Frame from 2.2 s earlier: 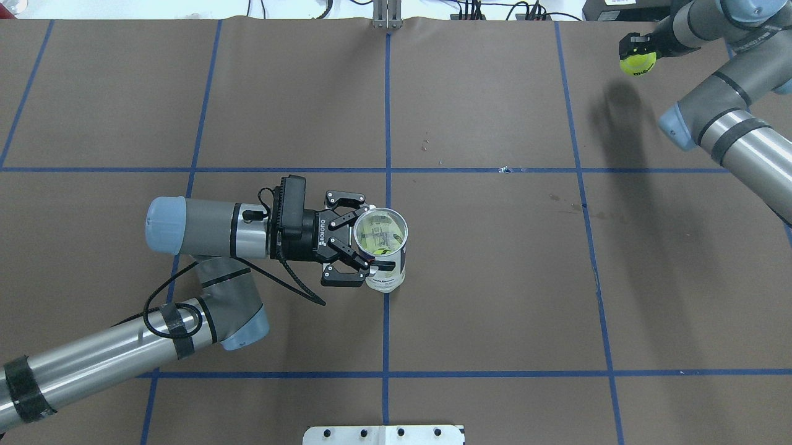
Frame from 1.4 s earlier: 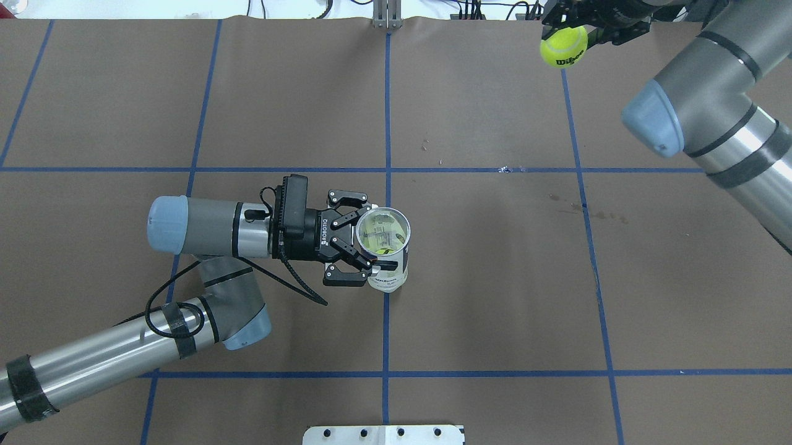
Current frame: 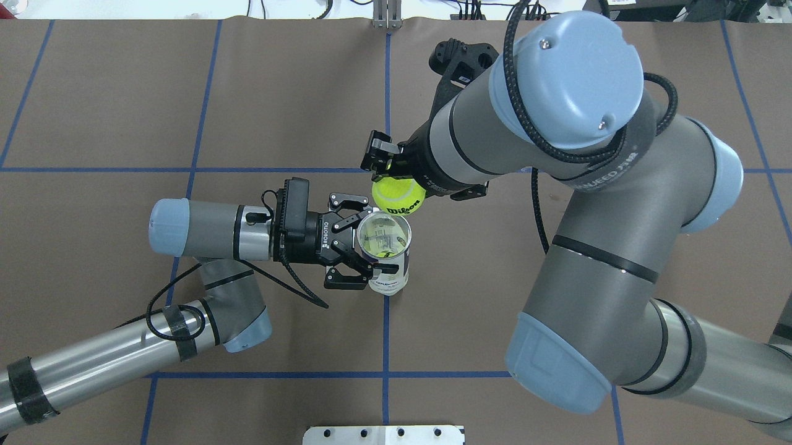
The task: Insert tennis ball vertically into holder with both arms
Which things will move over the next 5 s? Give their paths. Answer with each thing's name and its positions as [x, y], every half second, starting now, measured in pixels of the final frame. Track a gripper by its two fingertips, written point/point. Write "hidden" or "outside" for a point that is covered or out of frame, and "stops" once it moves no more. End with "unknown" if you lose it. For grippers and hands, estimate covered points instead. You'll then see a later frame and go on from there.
yellow tennis ball: [398, 192] [388, 202] [386, 219] [387, 250] [387, 250] [387, 250] [386, 250] [385, 252] [385, 255] stops
robot's left gripper: [398, 223]/[398, 268] [399, 224]/[399, 269] [399, 224]/[400, 269] [399, 224]/[400, 269] [399, 224]/[399, 269] [398, 224]/[399, 270] [397, 225]/[398, 271] [396, 225]/[397, 271] [393, 222]/[393, 275] [391, 221]/[390, 276] [382, 222]/[379, 278]
robot's right gripper: [378, 173]/[422, 187] [368, 186]/[411, 199] [362, 189]/[414, 204] [357, 187]/[419, 205] [363, 183]/[427, 201] [398, 154]/[465, 171] [502, 110]/[568, 111] [646, 54]/[702, 41] [690, 55]/[739, 43] stops

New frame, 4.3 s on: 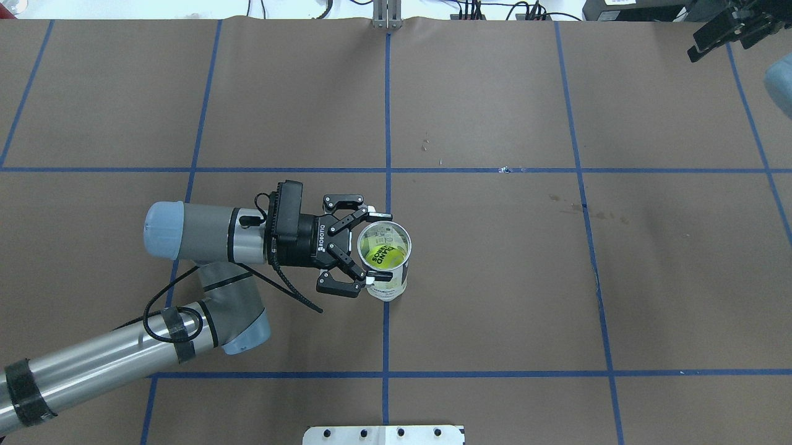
robot's left gripper: [393, 222]/[392, 276] [383, 222]/[381, 277] [385, 220]/[381, 280] [381, 195]/[378, 257] [316, 128]/[319, 182] [209, 60]/[223, 105] [148, 23]/[172, 57] [82, 8]/[114, 34] [35, 38]/[72, 62] outside outside
robot's right gripper: [692, 57]/[740, 44] [694, 56]/[742, 44] [695, 57]/[744, 45] [728, 79]/[778, 70] [784, 119]/outside outside outside outside outside stops

